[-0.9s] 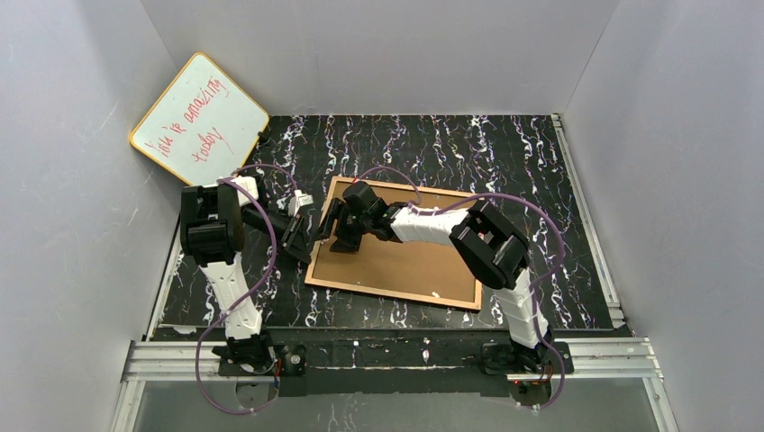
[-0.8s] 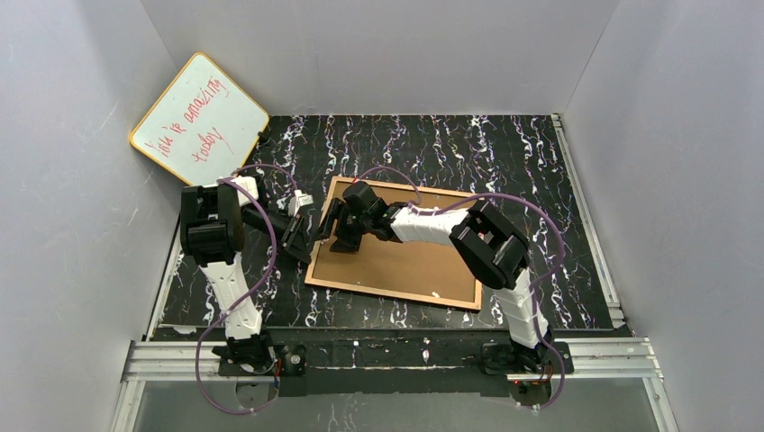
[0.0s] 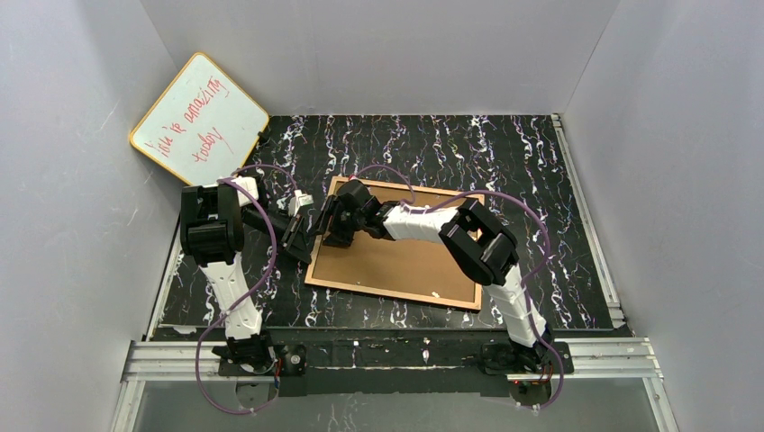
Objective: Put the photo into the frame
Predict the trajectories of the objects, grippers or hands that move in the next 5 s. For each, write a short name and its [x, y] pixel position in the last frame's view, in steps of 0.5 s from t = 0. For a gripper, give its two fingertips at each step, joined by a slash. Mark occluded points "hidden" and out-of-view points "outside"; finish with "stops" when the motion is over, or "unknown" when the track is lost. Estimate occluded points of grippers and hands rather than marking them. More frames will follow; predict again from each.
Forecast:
picture frame: [401, 241] [401, 241] [401, 241] [401, 241] [401, 241] [406, 240] [401, 234] [379, 222] [372, 217] stops
robot's left gripper: [315, 258]/[315, 258] [314, 258]/[315, 258] [300, 242]/[307, 248] [265, 212]/[286, 228] [257, 213]/[282, 227] [272, 226]/[292, 242] [289, 221]/[298, 257] [300, 203]/[298, 237] [321, 205]/[314, 225] [323, 207]/[321, 213] [323, 200]/[321, 206]
robot's right gripper: [309, 233]/[325, 241] [308, 232]/[324, 239] [353, 266]/[373, 252] [381, 298]/[391, 281] [386, 301]/[394, 284] [390, 294]/[391, 292] [366, 269]/[367, 268] [352, 241]/[353, 240] [338, 231]/[339, 230] [336, 231]/[349, 216] [366, 232]/[380, 202]

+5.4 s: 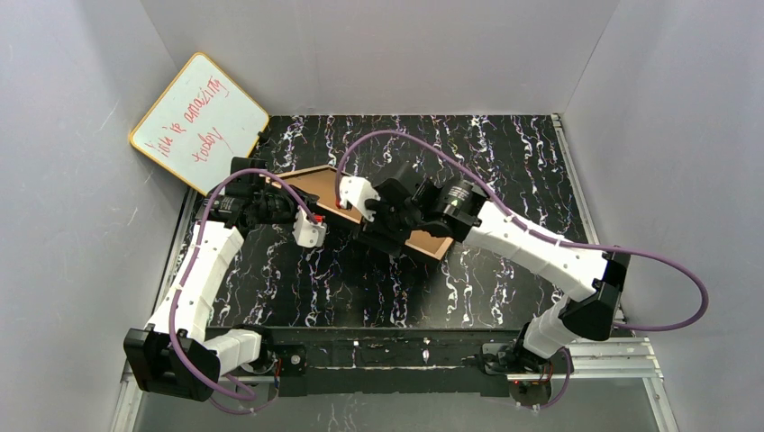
picture frame: [370, 210] [368, 209] [367, 197] [407, 148] [410, 176] [403, 203] [395, 214] stops
robot's left gripper: [323, 200]/[321, 206] [322, 197]/[321, 205] [314, 151]/[320, 190] [294, 131]/[316, 160] [296, 163]/[317, 187] [300, 208]/[320, 226] [291, 215]/[313, 232] [286, 209]/[310, 223] [274, 221]/[302, 224] [273, 223]/[302, 224] [278, 225]/[307, 230]
robot's right gripper: [376, 245]/[387, 214] [387, 238]/[391, 224] [373, 209]/[378, 200] [424, 143]/[433, 142] [442, 146]/[448, 149] [442, 221]/[446, 225] [435, 240]/[442, 247] [444, 229]/[468, 241] [489, 206]/[521, 215] [508, 215]/[540, 224] [503, 215]/[535, 224]

